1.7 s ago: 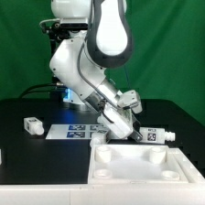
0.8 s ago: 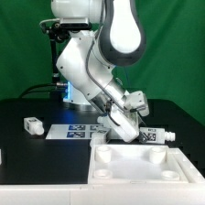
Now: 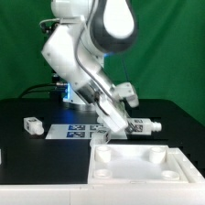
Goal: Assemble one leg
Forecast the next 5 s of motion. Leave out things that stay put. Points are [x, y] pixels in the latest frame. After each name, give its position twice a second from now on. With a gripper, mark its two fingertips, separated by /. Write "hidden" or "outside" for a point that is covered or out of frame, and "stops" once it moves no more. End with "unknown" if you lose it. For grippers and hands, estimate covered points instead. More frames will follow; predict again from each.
white table leg: [142, 127] [131, 119] [121, 113] [113, 111] [127, 114] [129, 121] [123, 138] [122, 141] [113, 137] [106, 135] [105, 134]
gripper: [132, 127]/[134, 131] [115, 109]/[117, 111] [105, 113]/[106, 112] [100, 112]/[101, 109] [104, 112]/[110, 108] [120, 110]/[128, 107] [104, 132]/[114, 131] [118, 138]/[129, 138] [96, 130]/[109, 130] [95, 131]/[108, 131] [93, 131]/[105, 131]

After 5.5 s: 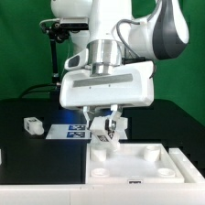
white table leg: [105, 133] [78, 131] [69, 132] [46, 133] [40, 140] [33, 147] [38, 147] [45, 147] stops
white square tabletop: [130, 165] [126, 164] [124, 163] stops
gripper: [94, 128]/[107, 128] [63, 132]/[75, 133] [58, 131]/[70, 133] [26, 133]/[39, 135] [24, 143]/[36, 146] [23, 146]/[37, 150] [29, 146]/[54, 149] [28, 140]/[55, 142] [31, 140]/[59, 140] [36, 145]/[66, 140] [24, 144]/[57, 141]

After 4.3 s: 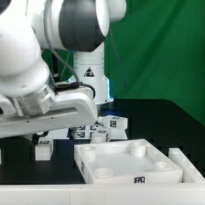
white table leg: [45, 147] [45, 147] [45, 147] [45, 147] [45, 147] [45, 147] [45, 142] [53, 127] [85, 112] [116, 117] [136, 119]
gripper: [38, 143]/[69, 138] [31, 144]/[62, 140] [23, 145]/[55, 142] [22, 140]/[54, 139] [22, 145]/[54, 145] [28, 150]/[59, 149] [33, 149]/[58, 149] [44, 125]/[59, 125] [62, 108]/[77, 108] [118, 100]/[134, 101] [125, 103]/[141, 103]

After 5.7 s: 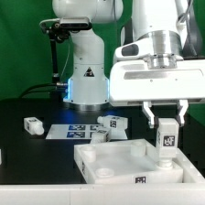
white table leg: [167, 142] [168, 145] [164, 147] [159, 148] [160, 149] [160, 149] [164, 150] [166, 150] [178, 153] [180, 153] [180, 153]
white square tabletop: [125, 163] [126, 163] [121, 165] [121, 165] [121, 165] [121, 165] [121, 165] [129, 164] [136, 167] stops
gripper: [159, 126]/[175, 125] [160, 130]/[176, 129] [156, 131]/[172, 131] [146, 132]/[180, 131] [149, 125]/[187, 122] [147, 135]/[186, 133] [153, 137]/[176, 136] [158, 136]/[175, 137] [172, 136]/[184, 139] [185, 140]/[193, 143] [175, 136]/[203, 141]

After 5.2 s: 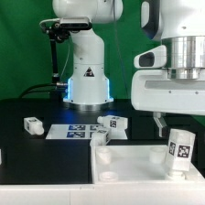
white table leg: [180, 153] [180, 153] [179, 153] [178, 154] [178, 154] [179, 154] [179, 154] [177, 155] [175, 155] [177, 155] [178, 155]
gripper: [170, 136]/outside [160, 147]/[199, 148] [170, 148]/[188, 149] [168, 149]/[183, 152] [169, 149]/[177, 153] [164, 140]/[195, 150] [159, 138]/[196, 143] [159, 143]/[197, 145] [169, 143]/[186, 146] [178, 143]/[188, 148] [179, 140]/[193, 150]

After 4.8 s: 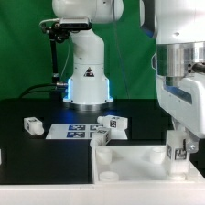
gripper: [182, 142]/[190, 149] [164, 141]/[196, 151] [157, 143]/[196, 148] [166, 145]/[185, 147] [172, 145]/[186, 150] [183, 146]/[186, 152] [169, 145]/[193, 155] [163, 146]/[197, 154] [168, 150]/[191, 155] [168, 151]/[179, 156] [180, 151]/[180, 157]

